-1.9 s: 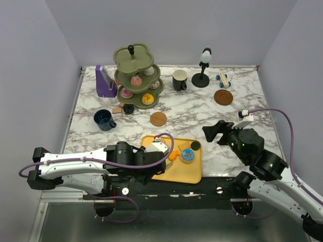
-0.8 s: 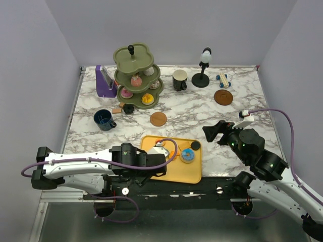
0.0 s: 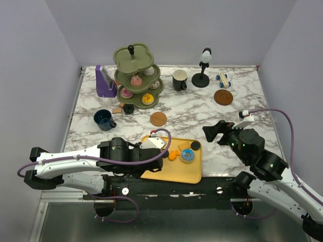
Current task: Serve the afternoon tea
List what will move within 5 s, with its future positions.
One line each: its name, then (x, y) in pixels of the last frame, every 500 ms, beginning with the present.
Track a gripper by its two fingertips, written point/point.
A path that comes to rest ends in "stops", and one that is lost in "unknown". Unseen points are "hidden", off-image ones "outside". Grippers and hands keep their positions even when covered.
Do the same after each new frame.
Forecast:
robot's left gripper: (135, 164)/(141, 170) (125, 144)/(132, 148) (120, 121)/(127, 123) (116, 107)/(122, 108) (116, 94)/(122, 95) (114, 90)/(120, 91) (118, 89)/(124, 90) (118, 87)/(126, 89) (118, 88)/(126, 89) (116, 88)/(125, 89) (114, 87)/(124, 88)

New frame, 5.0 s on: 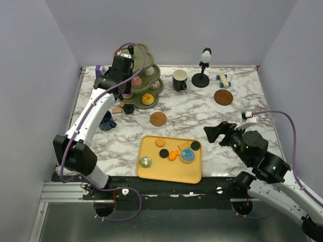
metal tongs: hidden hidden hidden (138, 125) (162, 145) (175, 150) (173, 132) (190, 114) stops
robot's left gripper: (114, 87)/(124, 88) (110, 94)/(120, 94) (108, 107)/(120, 109) (123, 134)/(132, 136) (153, 150)/(161, 156) (162, 155)/(169, 163) (161, 142)/(170, 147) (185, 117)/(194, 121) (182, 116)/(190, 120) (180, 119)/(190, 124) (180, 120)/(194, 126)

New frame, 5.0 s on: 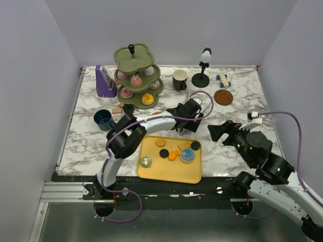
robot's left gripper: (180, 120)/(194, 126) (182, 108)/(196, 114) (181, 114)/(194, 122) (183, 116)/(196, 123) (182, 117)/(195, 125) (184, 115)/(196, 123) (181, 120)/(193, 127) (183, 123)/(194, 130) stops

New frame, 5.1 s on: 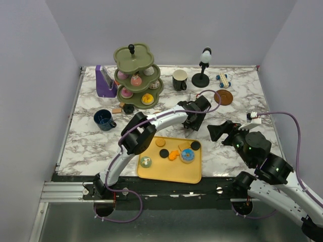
metal tongs: (193, 114) (188, 113) (183, 112) (175, 116) (161, 110) (166, 115) (172, 115) (175, 117) (176, 118) (176, 120) (179, 125)
robot's left gripper: (184, 124)/(193, 128) (182, 126)/(190, 129) (179, 123)/(188, 127) (168, 120)/(177, 124) (153, 121)/(160, 128) (156, 127)/(161, 136) (160, 127)/(164, 136) (163, 129)/(166, 138) (164, 130)/(168, 141) (165, 131)/(168, 149) (172, 132)/(173, 150)
robot's right gripper: (209, 125)/(224, 127) (209, 125)/(224, 127) (209, 125)/(224, 127) (204, 124)/(219, 126) (185, 123)/(195, 121) (178, 125)/(180, 115) (180, 127)/(179, 115) (179, 123)/(178, 117) (179, 122)/(179, 122) (179, 125)/(179, 125) (181, 133)/(181, 133)

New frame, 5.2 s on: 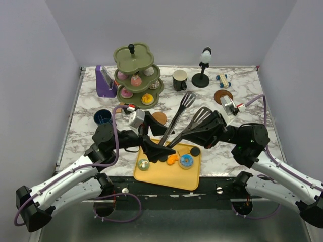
metal tongs: (180, 127) (183, 128) (183, 128) (182, 128) (180, 128) (163, 126) (153, 132) (144, 139) (146, 143) (151, 159) (148, 159)
robot's left gripper: (174, 132)/(176, 150) (178, 133)/(178, 149) (178, 134)/(178, 149) (179, 137)/(178, 147) (176, 136)/(176, 144) (160, 126)/(164, 133) (145, 134)/(153, 139) (136, 142)/(147, 146) (140, 145)/(150, 150) (143, 161)/(152, 168) (143, 162)/(153, 167)
robot's right gripper: (181, 134)/(181, 134) (182, 136)/(182, 136) (182, 135)/(182, 135) (182, 136)/(182, 133) (189, 139)/(189, 125) (195, 132)/(202, 123) (193, 129)/(205, 127) (196, 132)/(209, 133) (194, 138)/(207, 139) (196, 134)/(209, 135) (197, 134)/(210, 135)

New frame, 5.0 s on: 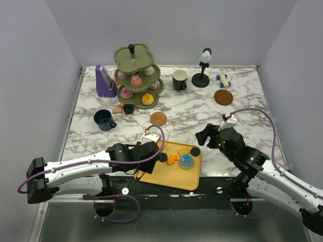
metal tongs: (148, 159) (149, 159) (150, 159) (150, 160) (149, 155) (140, 132) (130, 102) (126, 87) stops
round orange biscuit: (159, 146) hidden hidden hidden (157, 132) (147, 110) (133, 76) (128, 63) stops
robot's left gripper: (143, 162)/(153, 166) (146, 161)/(156, 166) (146, 164)/(156, 168) (146, 165)/(155, 169) (146, 164)/(153, 167) (139, 138)/(147, 140) (127, 105)/(135, 106) (124, 89)/(132, 89) stops

